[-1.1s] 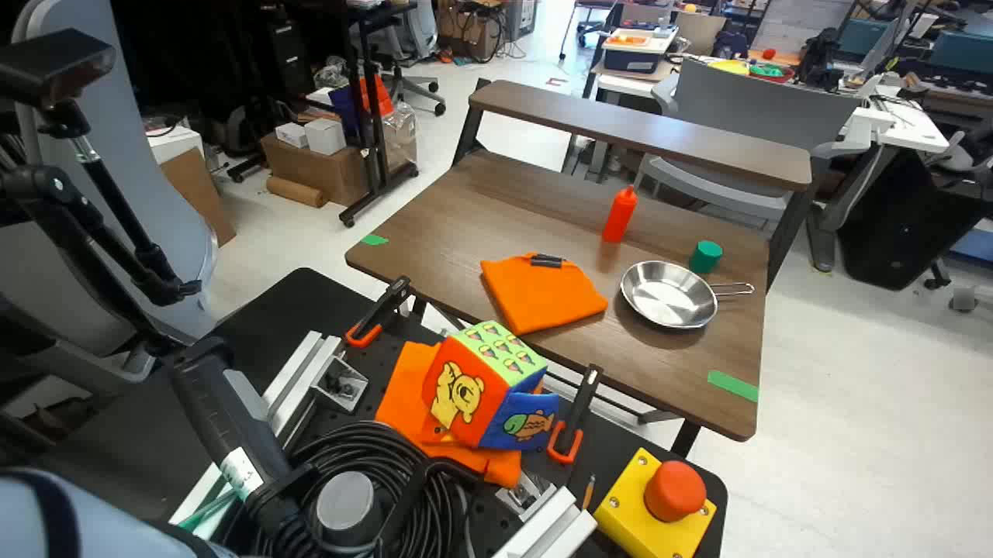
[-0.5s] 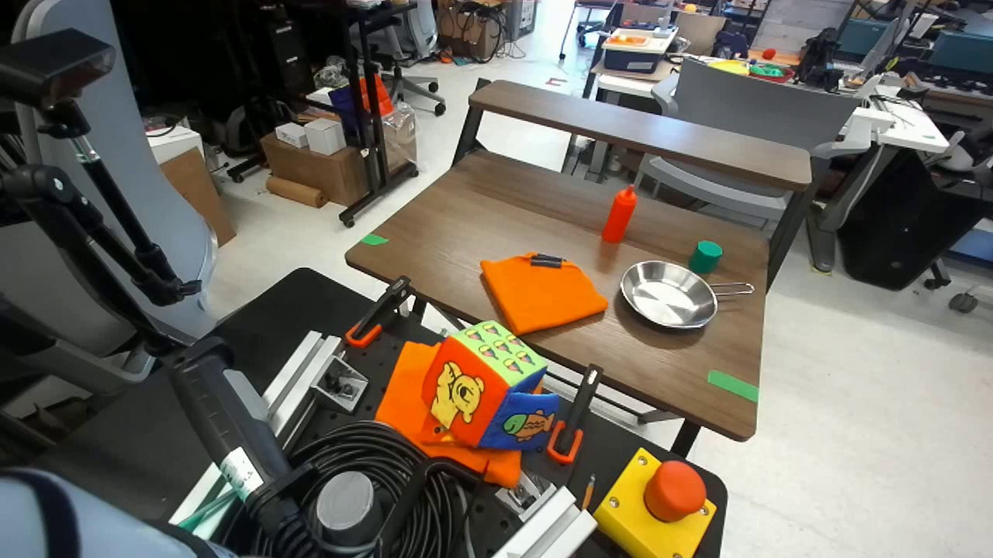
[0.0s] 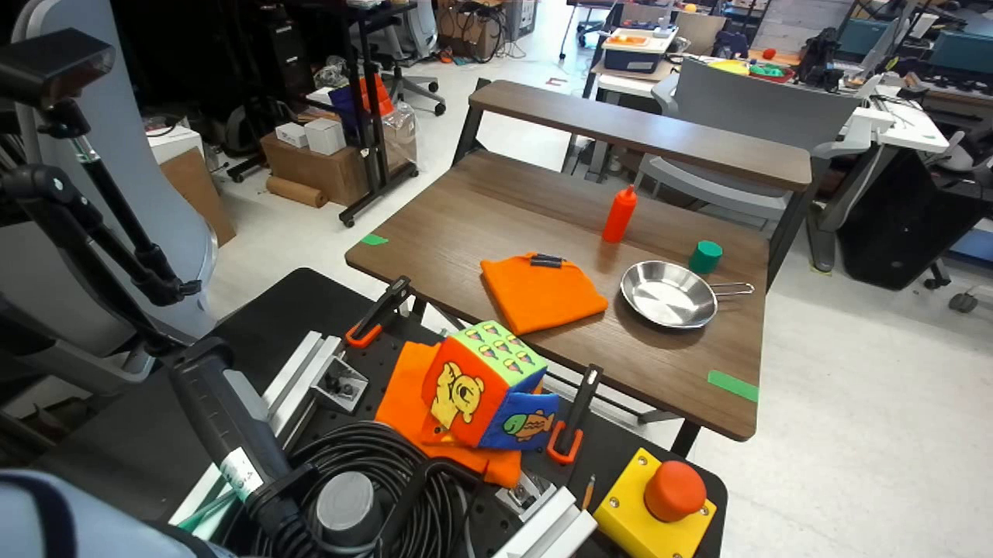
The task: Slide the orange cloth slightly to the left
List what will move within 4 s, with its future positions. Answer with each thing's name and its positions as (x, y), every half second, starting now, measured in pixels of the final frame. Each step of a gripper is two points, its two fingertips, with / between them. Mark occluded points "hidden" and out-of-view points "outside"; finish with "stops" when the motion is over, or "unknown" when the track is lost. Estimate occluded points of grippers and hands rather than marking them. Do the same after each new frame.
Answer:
folded orange cloth with black tag: (541, 293) (541, 293) (541, 293) (541, 293) (536, 286) (516, 269) (480, 254) (464, 248) (464, 248)
gripper: (573, 2)/outside (615, 135)/(534, 110) (595, 220)/(534, 190) (582, 269)/(535, 237) (564, 304)/(525, 273) (536, 279)/(499, 252) (497, 260)/(453, 240) (492, 253)/(444, 241) (510, 223)/(458, 209)

